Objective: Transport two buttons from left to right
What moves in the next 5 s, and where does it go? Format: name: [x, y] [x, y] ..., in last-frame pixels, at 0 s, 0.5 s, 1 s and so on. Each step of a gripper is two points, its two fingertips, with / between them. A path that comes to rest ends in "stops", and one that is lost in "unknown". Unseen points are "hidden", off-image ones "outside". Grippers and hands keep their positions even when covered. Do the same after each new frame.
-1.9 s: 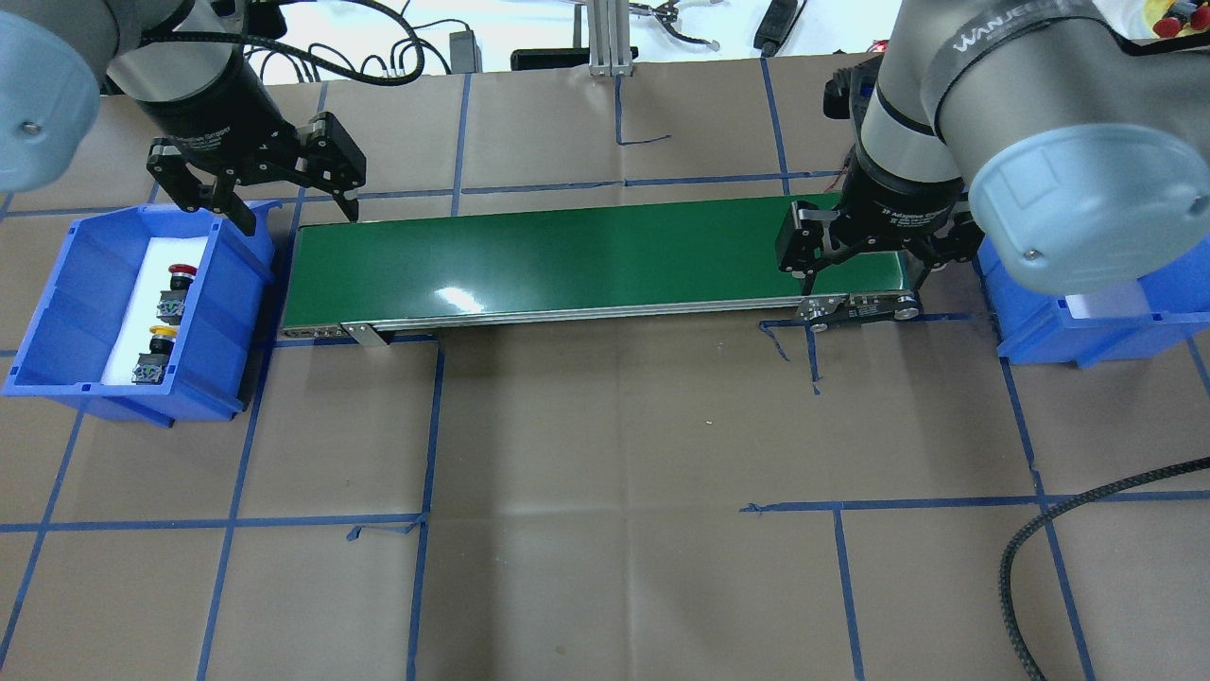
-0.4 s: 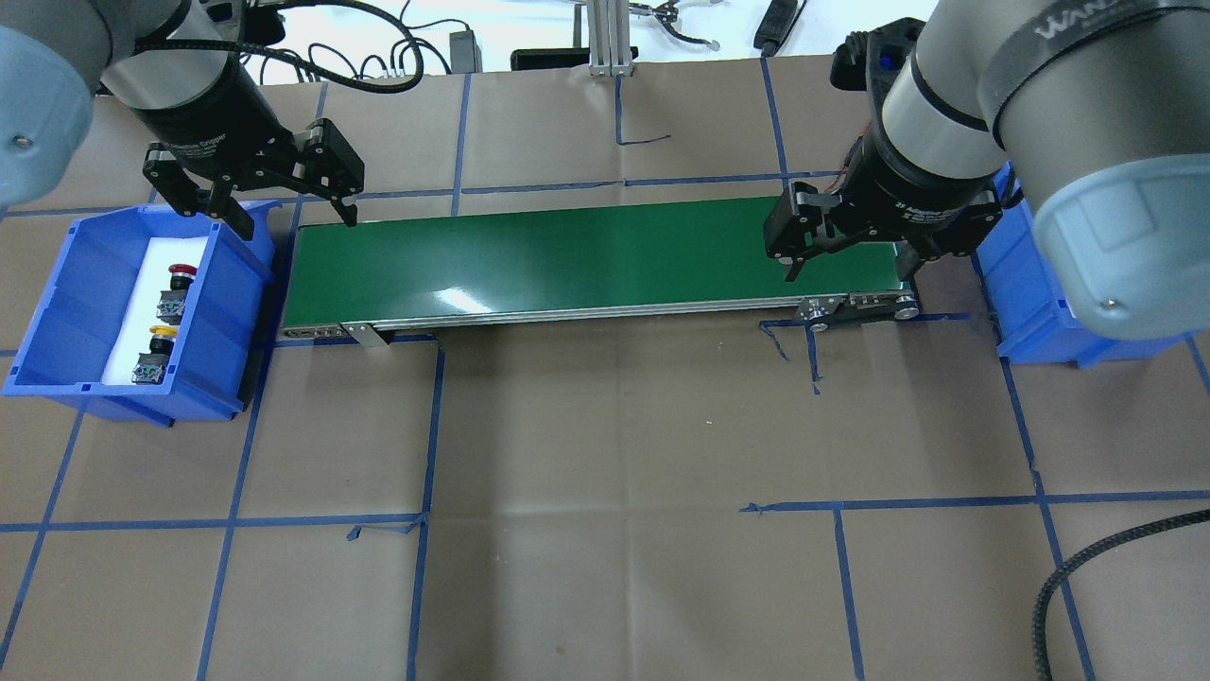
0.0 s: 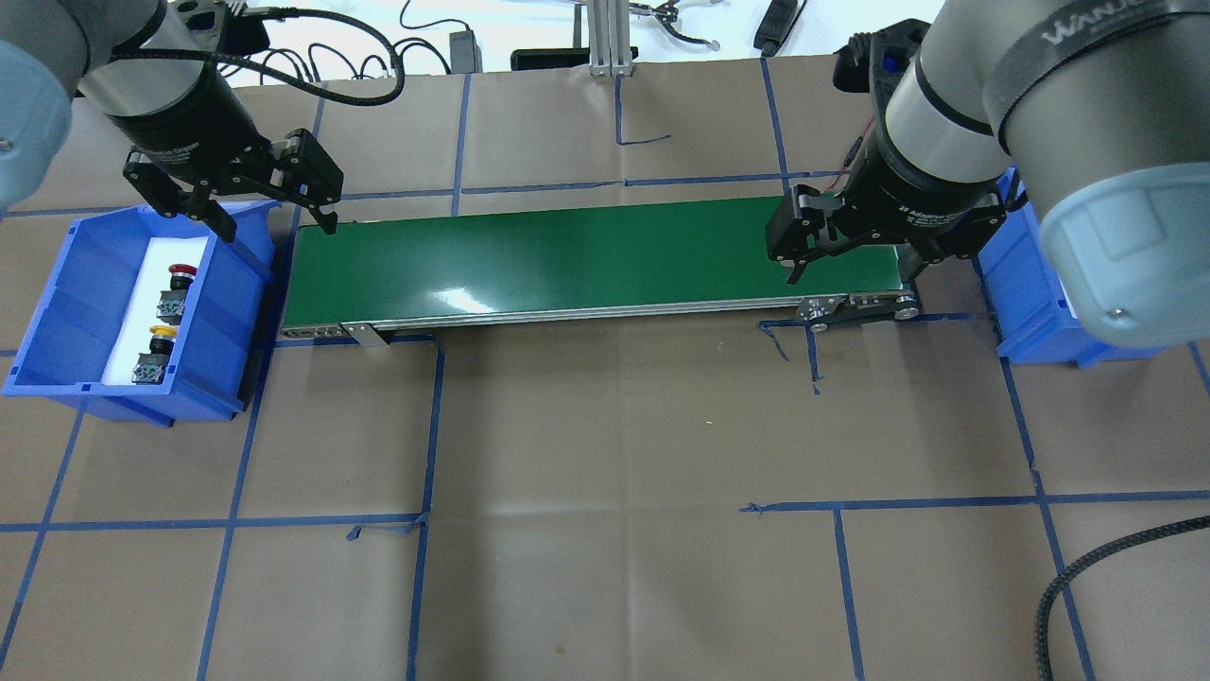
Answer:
yellow-capped push button: [155, 356] [155, 356] [155, 356] [155, 356] [155, 356] [155, 356] [155, 356] [155, 356] [142, 346] [96, 300] [115, 253]
robot's left gripper: [237, 235]/[329, 227] [94, 270]/[179, 263] [17, 300]/[98, 292] [45, 322]/[120, 317] [90, 349]/[158, 345] [116, 354]/[180, 350] [125, 357]/[188, 353] [137, 359]/[183, 357] [136, 347]/[163, 346] [81, 303]/[111, 302] [105, 253]/[135, 253]

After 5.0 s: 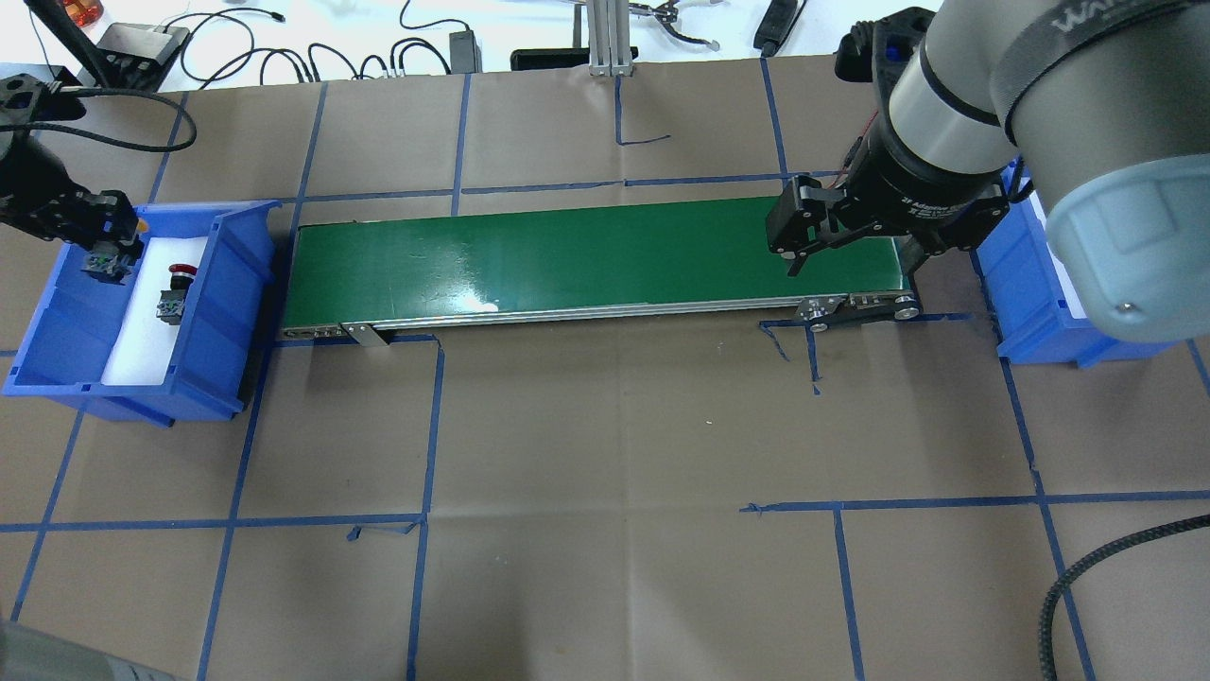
yellow-capped push button: [115, 253] [218, 252] [320, 250] [360, 253] [374, 257] [388, 259] [405, 259] [419, 258] [435, 257] [450, 256] [467, 253]
robot's left gripper: [105, 253]/[135, 253] [232, 229]/[263, 225] [327, 240]/[356, 234] [346, 265]/[374, 260] [310, 248]/[373, 237] [251, 196]/[329, 182] [164, 183]/[243, 170] [74, 213]/[148, 205] [84, 232]/[152, 225] [116, 252]/[179, 245] [142, 284]/[203, 279]

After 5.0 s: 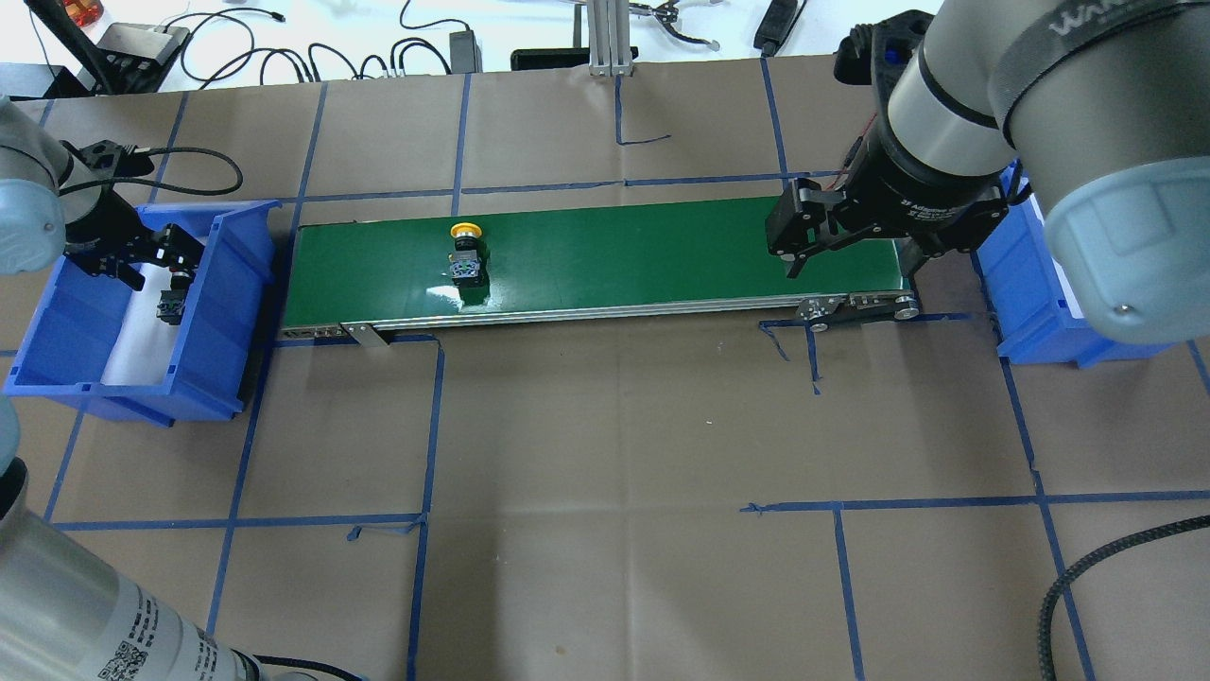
yellow-capped push button: [467, 253] [482, 252] [498, 252] [514, 252] [529, 250] [546, 248] [562, 248] [577, 246] [596, 246] [614, 244] [630, 244]
red-capped push button: [176, 293] [176, 293] [172, 290] [159, 278] [112, 242] [88, 222] [155, 210] [233, 214] [291, 233] [321, 256] [327, 259]
robot's left gripper: [142, 284]/[203, 279] [142, 296]/[202, 292] [151, 298]/[199, 296] [150, 284]/[178, 284] [96, 246]/[127, 245] [68, 224]/[101, 223] [134, 208]/[167, 207] [223, 214]/[257, 211] [280, 235]/[313, 232] [313, 261]/[342, 258] [315, 263]/[345, 260]

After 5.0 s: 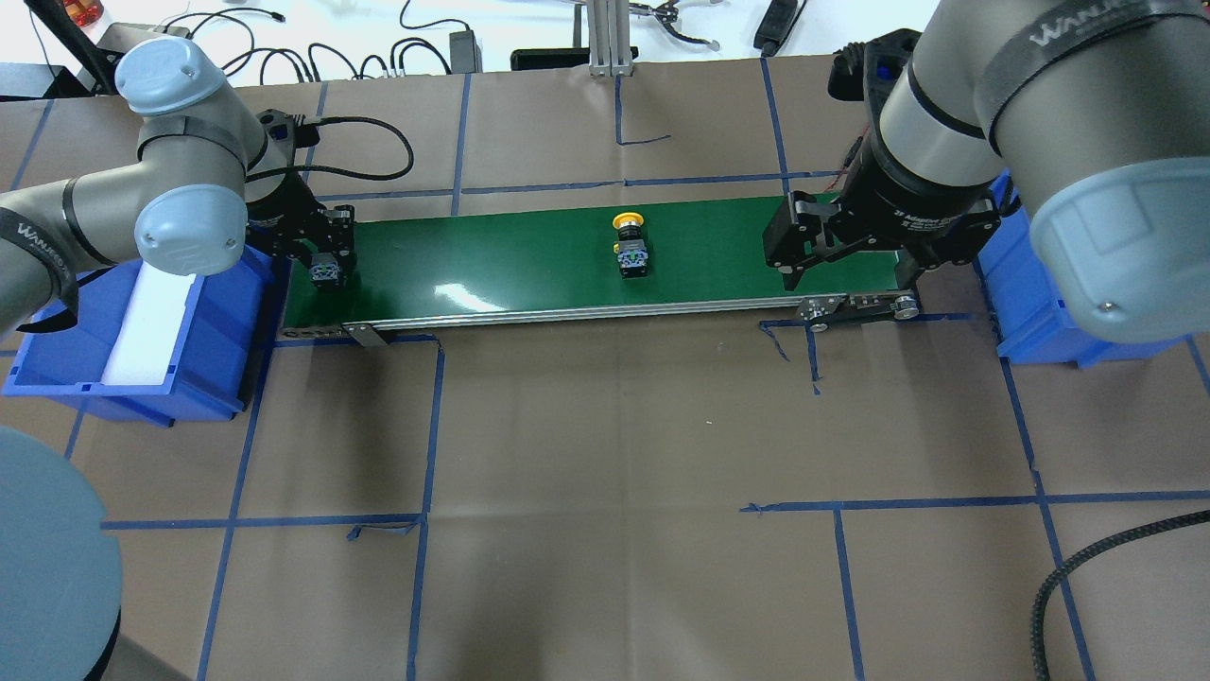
yellow-capped push button: [630, 244] [648, 242] [665, 241] [683, 241] [701, 239] [718, 238] [738, 238] [758, 238] [792, 229] [864, 188] [1053, 141]
red-capped push button: [327, 259] [345, 259] [363, 258] [380, 258] [399, 256] [416, 255] [434, 254] [451, 253] [468, 253] [485, 252] [503, 250]
robot's left gripper: [315, 263]/[345, 260] [283, 245]/[350, 238] [254, 236]/[329, 227] [272, 249]/[354, 239] [264, 256]/[352, 244] [268, 251]/[358, 239] [274, 252]/[365, 239] [274, 245]/[365, 232] stops
robot's right gripper: [791, 280]/[894, 280] [792, 280]/[895, 280] [791, 277]/[894, 277] [779, 241]/[876, 242] [756, 202]/[842, 203] [742, 213]/[819, 215] [736, 233]/[807, 236] [733, 250]/[800, 252] [758, 250]/[803, 250] [847, 201]/[880, 199] [1054, 138]/[1094, 132]

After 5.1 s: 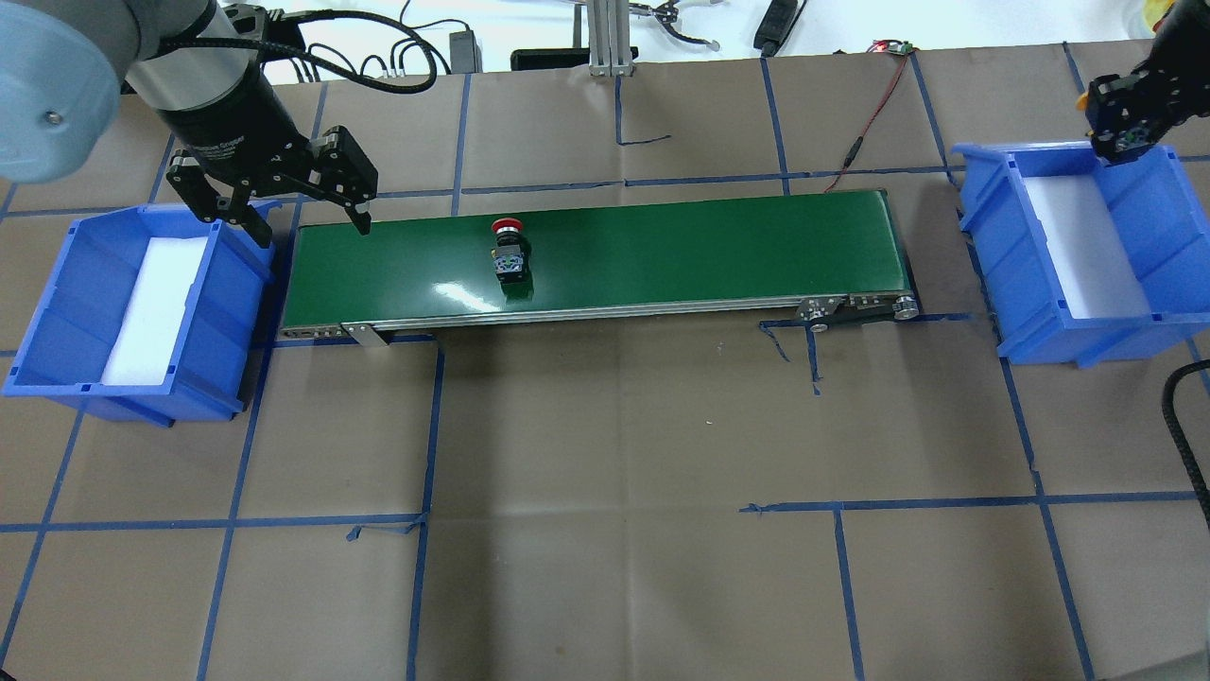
yellow-capped push button: [1112, 129] [1111, 199] [1090, 253] [1078, 288] stops
red-capped push button: [509, 250] [525, 249] [541, 247] [558, 246] [575, 245] [592, 244] [609, 242] [628, 242] [644, 240] [660, 240] [676, 238]
robot's right gripper: [1099, 146]/[1139, 140] [1111, 218]/[1146, 213] [1075, 281]/[1107, 279] [1065, 307]/[1096, 306] [1064, 308]/[1101, 306] [1069, 280]/[1141, 276] [1126, 195]/outside [1066, 128]/[1163, 122] [976, 128]/[1076, 122] [929, 136]/[1027, 130] [864, 154]/[960, 151]

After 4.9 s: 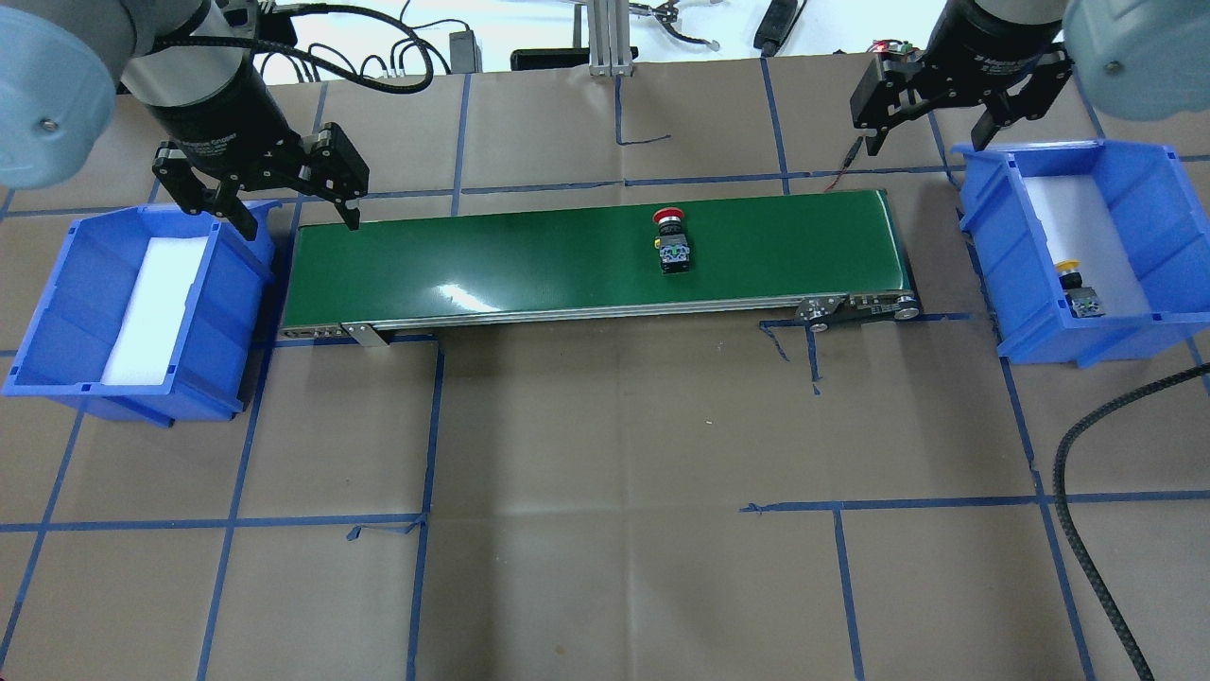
red-capped push button: [671, 238] [687, 238] [703, 236] [720, 236] [736, 235] [751, 235] [772, 230] [806, 213] [841, 197] [935, 159] [1049, 170]
robot's right gripper: [877, 147]/[974, 143] [852, 170]/[945, 167] [847, 183]/[939, 181] [832, 198]/[918, 196] [791, 193]/[869, 189] [752, 214]/[824, 208] [746, 236]/[815, 230] [760, 240]/[814, 236] [792, 229]/[824, 227] [931, 152]/[967, 148] [1109, 156]/[1145, 149]

